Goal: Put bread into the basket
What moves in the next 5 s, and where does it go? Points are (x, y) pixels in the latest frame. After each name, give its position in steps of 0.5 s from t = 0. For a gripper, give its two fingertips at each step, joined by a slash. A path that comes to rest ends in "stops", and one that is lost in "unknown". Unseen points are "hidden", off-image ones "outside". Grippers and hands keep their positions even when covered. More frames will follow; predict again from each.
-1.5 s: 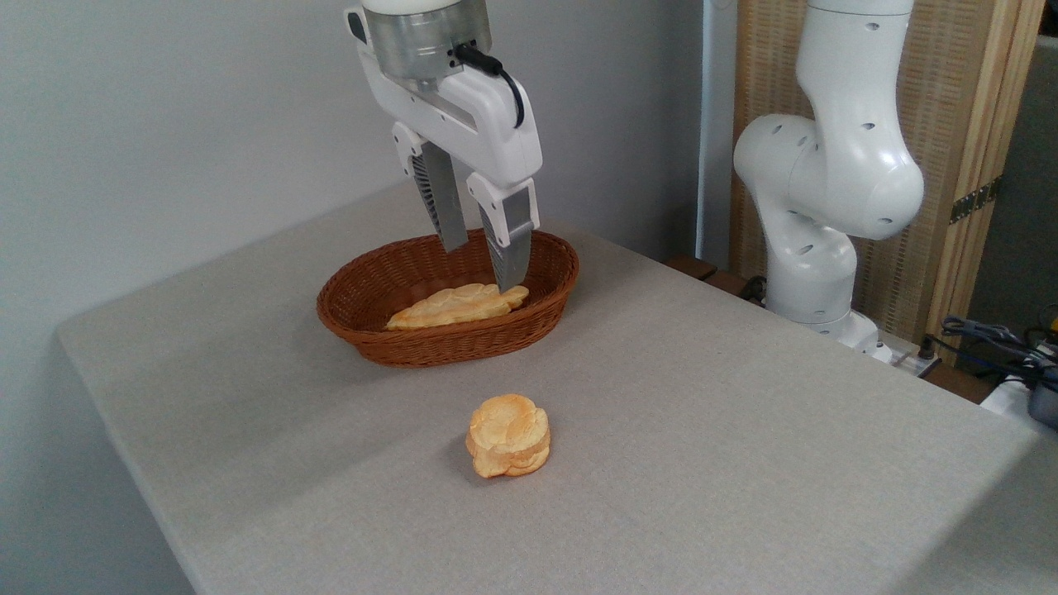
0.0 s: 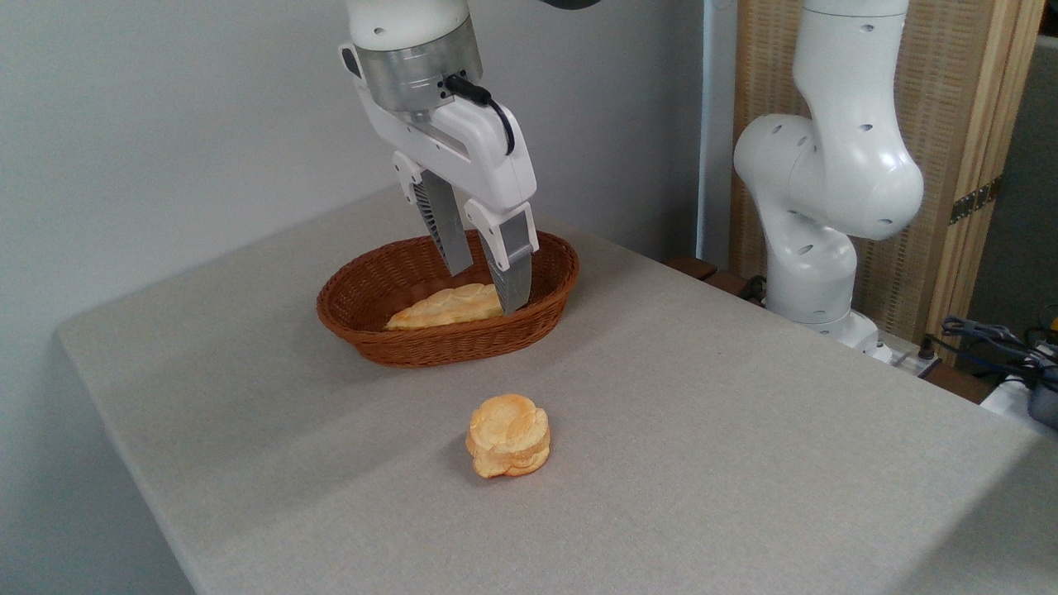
round golden bread roll: (508, 436) (508, 436) (508, 436) (508, 436) (509, 436) (498, 420) (465, 383) (433, 346) (404, 263) (407, 246) (410, 260)
robot gripper with gray fingers: (461, 271)/(516, 311) (455, 272)/(509, 312) (458, 310)/(509, 352) (466, 373)/(515, 417) (481, 411)/(525, 452) (480, 407)/(518, 444) (450, 368)/(481, 400) (419, 329)/(444, 356) (393, 252)/(411, 270) (396, 239)/(412, 255) (395, 239)/(414, 263)

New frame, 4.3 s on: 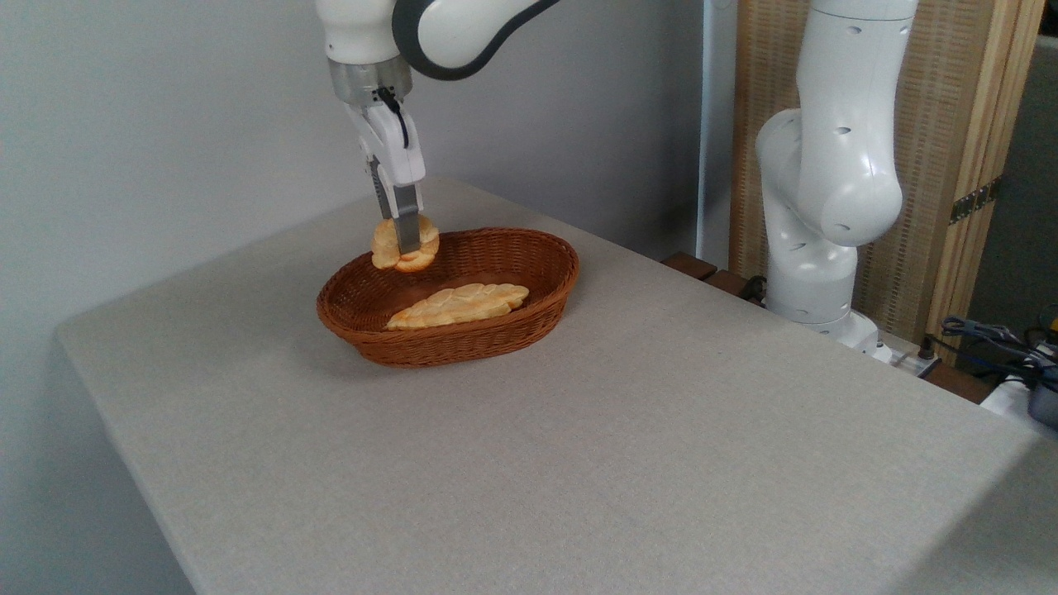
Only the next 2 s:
round golden bread roll: (405, 243) (410, 251) (410, 274) stops
robot gripper with gray fingers: (393, 235)/(410, 251) (400, 245)/(415, 261) (388, 231)/(413, 266) (390, 266)/(427, 304) (392, 294)/(438, 334)

